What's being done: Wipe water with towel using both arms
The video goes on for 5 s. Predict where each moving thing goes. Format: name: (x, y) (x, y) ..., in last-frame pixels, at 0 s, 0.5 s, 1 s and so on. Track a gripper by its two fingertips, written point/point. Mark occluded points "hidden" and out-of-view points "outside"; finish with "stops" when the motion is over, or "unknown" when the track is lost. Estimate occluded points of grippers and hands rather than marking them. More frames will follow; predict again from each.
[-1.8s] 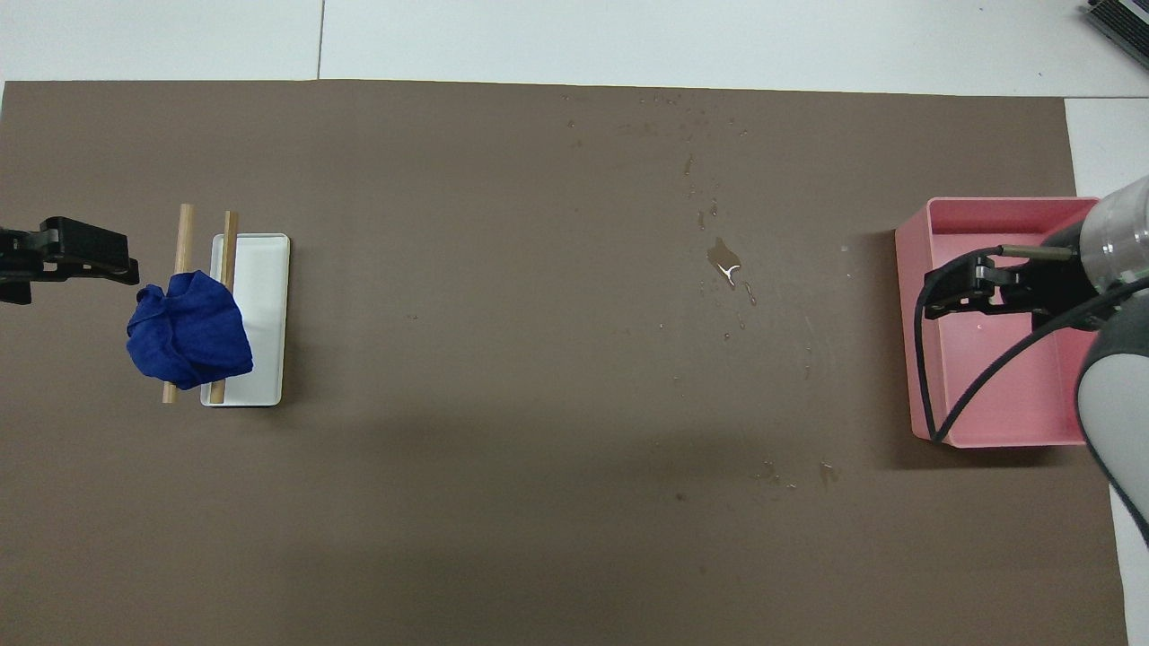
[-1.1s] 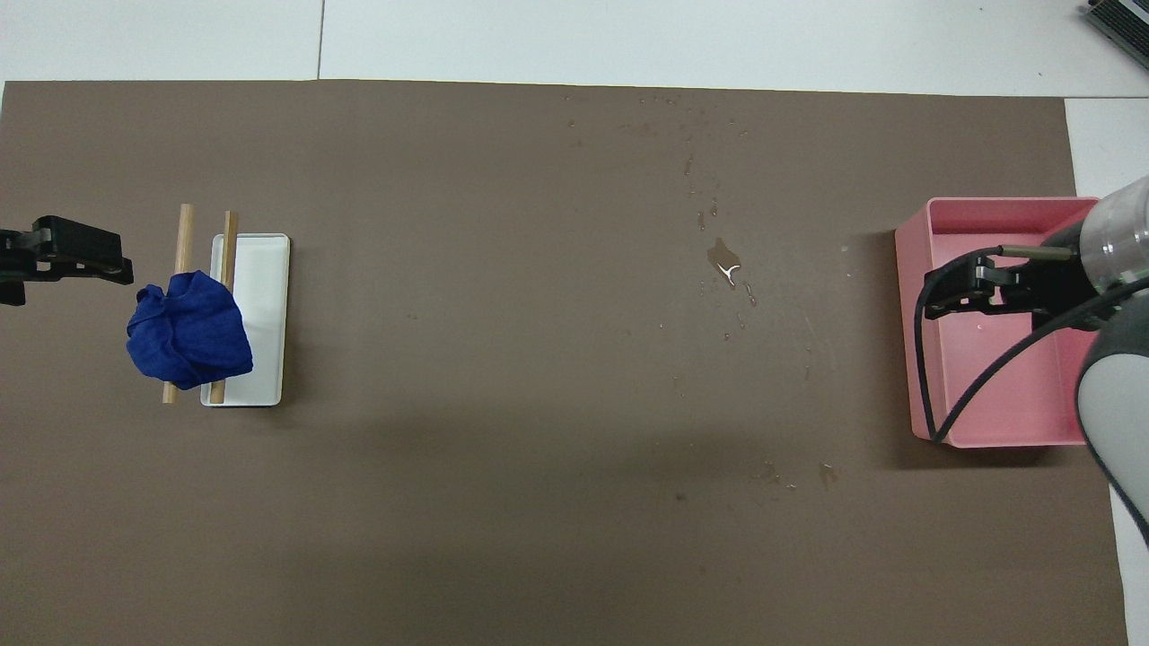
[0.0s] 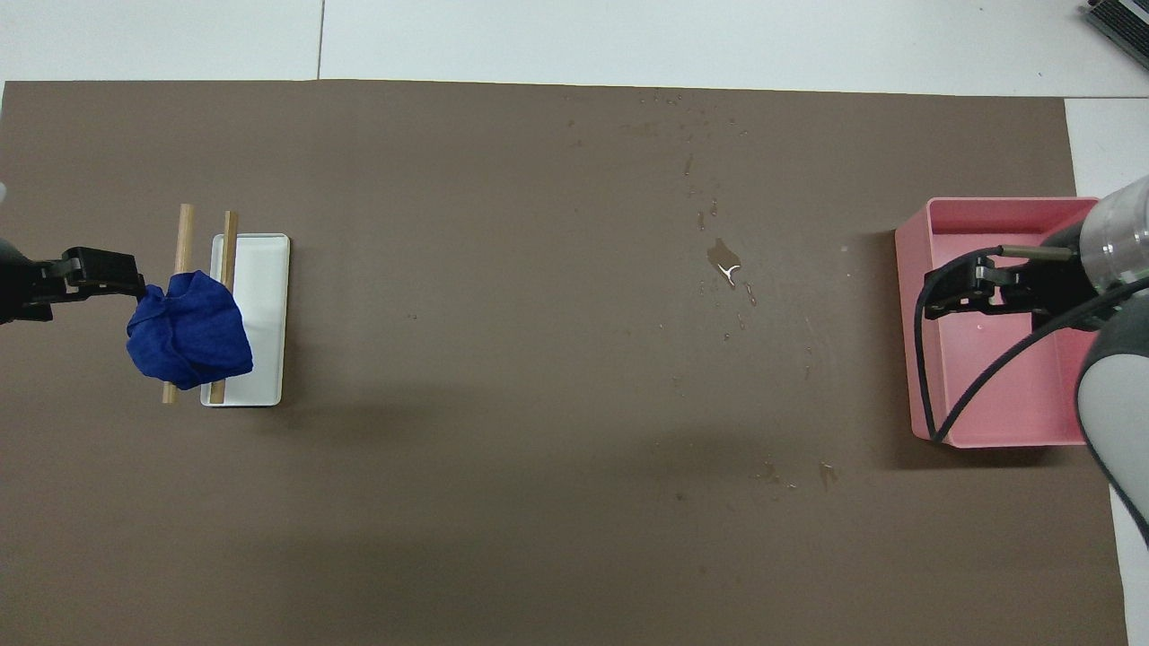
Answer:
blue towel: (189, 332) (189, 332) (189, 332) (192, 334) (189, 338) (201, 317) (282, 290) (387, 288) (467, 285) (509, 276) (520, 268)
robot's left gripper: (135, 282)/(46, 306) (155, 294)/(78, 318) (178, 300)/(110, 331) (179, 301)/(130, 327) (168, 315)/(151, 325) (159, 288)/(145, 297) (239, 255)/(230, 269) (353, 260)/(349, 276) (430, 255)/(432, 273) (471, 257)/(475, 275) (481, 252)/(486, 269)
robot's right gripper: (1031, 322)/(932, 309) (1031, 322)/(932, 309) (1031, 322)/(932, 309) (1031, 322)/(932, 309) (1031, 322)/(932, 309) (1031, 322)/(932, 309) (1031, 322)/(932, 309) (1031, 322)/(932, 309) (1031, 322)/(932, 309) (993, 330)/(899, 301) (792, 303)/(747, 220)

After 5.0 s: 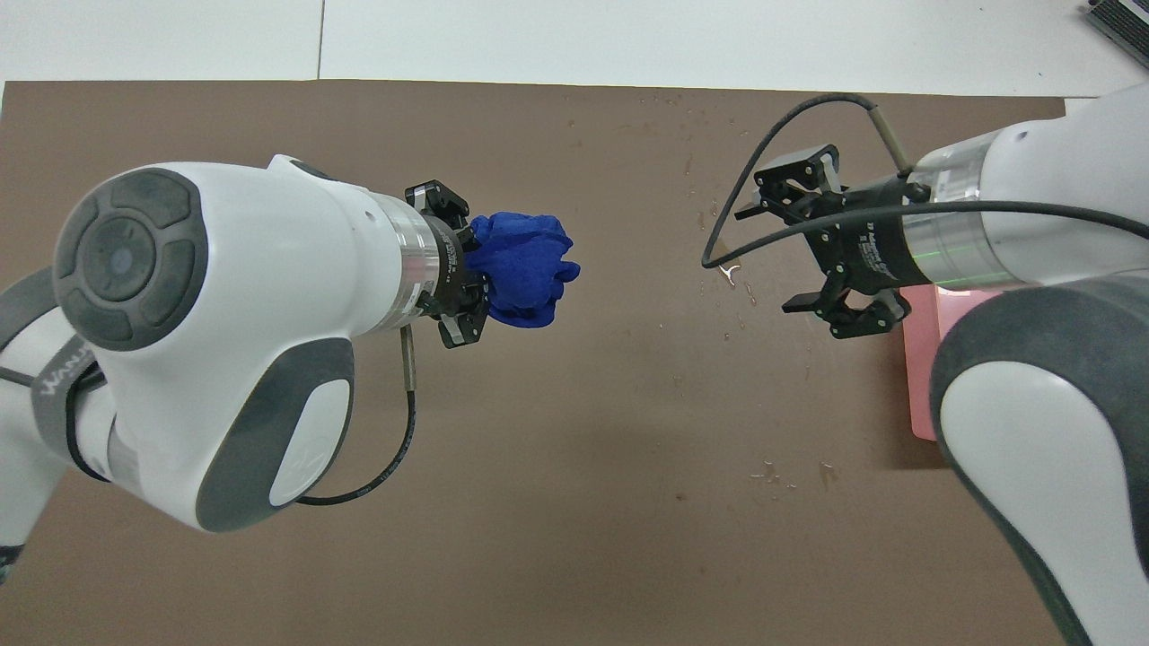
blue towel: (521, 267) (546, 253) (572, 240) (594, 224) (620, 193) (685, 151) (717, 149) (690, 178) (695, 212) (700, 247) (719, 288)
robot's left gripper: (481, 252)/(486, 269) (514, 240)/(521, 257) (569, 223)/(577, 242) (565, 216)/(575, 242) (425, 129)/(477, 217) (183, 72)/(263, 146) (196, 85)/(270, 162) (206, 149)/(220, 244) (209, 163)/(209, 258) (209, 163)/(209, 258) (213, 174)/(201, 267)
robot's right gripper: (783, 299)/(741, 214) (647, 271)/(635, 182) (595, 254)/(591, 194) (595, 225)/(595, 205) (648, 161)/(649, 143) (734, 122)/(734, 107) (733, 122)/(731, 110) (705, 158)/(702, 147) (705, 183)/(702, 172) (711, 223)/(707, 213) (731, 287)/(726, 277)

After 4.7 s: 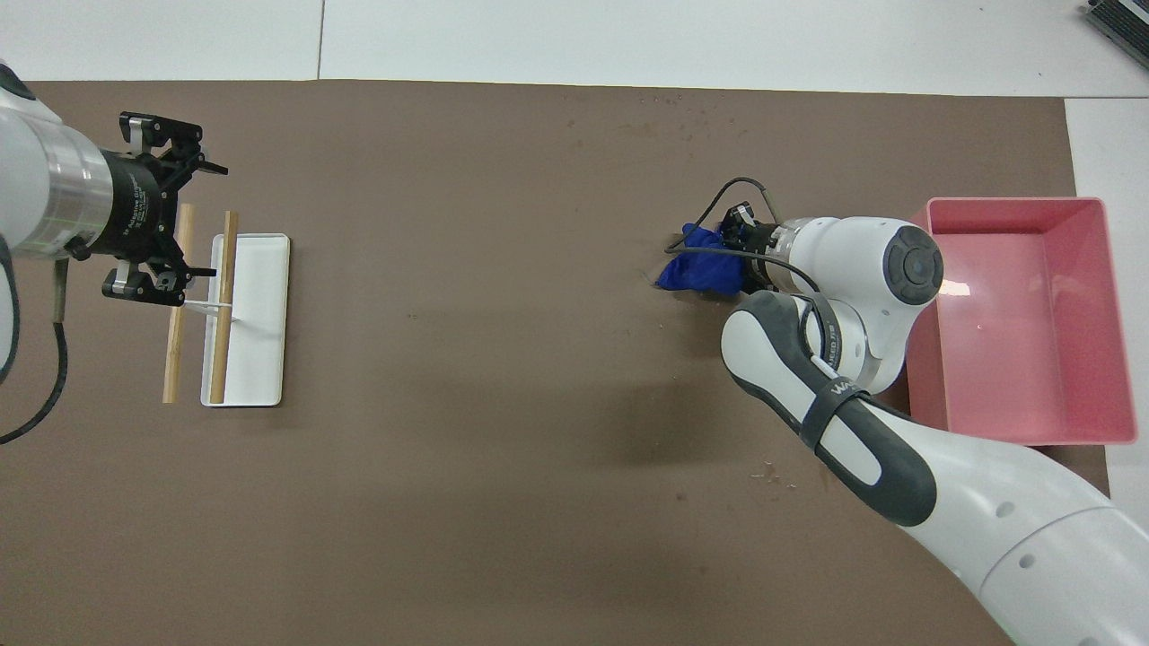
blue towel: (702, 264) (734, 311) (767, 358) (836, 379) (950, 368) (1058, 358) (1030, 372) (1006, 376) (987, 379) stops
robot's left gripper: (213, 170)/(204, 264) (213, 174)/(201, 267) (213, 174)/(201, 267) (213, 188)/(188, 277) (213, 188)/(188, 277) (214, 193)/(183, 280) (215, 201)/(177, 285) (215, 201)/(177, 285) (217, 210)/(171, 290) (183, 224)/(119, 295) (181, 261)/(95, 304)
robot's right gripper: (719, 255)/(715, 244) (740, 319)/(735, 309) (758, 379)/(751, 369) (890, 350)/(881, 338) (1074, 334)/(1061, 323) (1066, 344)/(1054, 336) (1041, 367)/(1016, 352) (1047, 369)/(975, 347) (973, 357)/(891, 347) (1003, 308)/(906, 301) (1024, 314)/(925, 305)

